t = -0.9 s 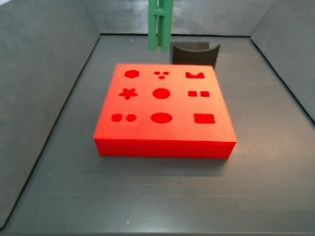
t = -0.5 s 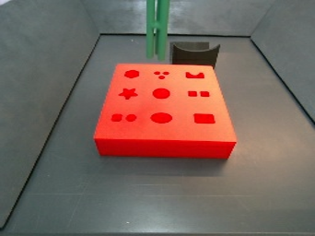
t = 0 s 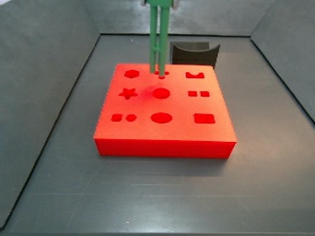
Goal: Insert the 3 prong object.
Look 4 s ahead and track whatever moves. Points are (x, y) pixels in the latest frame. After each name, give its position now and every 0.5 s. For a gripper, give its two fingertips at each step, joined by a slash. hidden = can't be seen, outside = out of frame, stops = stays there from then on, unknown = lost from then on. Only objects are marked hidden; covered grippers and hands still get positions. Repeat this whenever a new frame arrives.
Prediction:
green three-prong peg: (159, 31) (174, 37) (178, 30) (178, 28) (175, 29) (170, 34) (167, 36) (163, 38) (160, 40)
gripper: (171, 7)/(149, 5) (184, 18)/(165, 14) (187, 7)/(172, 3) (186, 6)/(173, 1) (184, 9)/(172, 3) (173, 14)/(161, 8) (174, 15)/(161, 9) (173, 20)/(159, 15) (167, 21)/(154, 16)

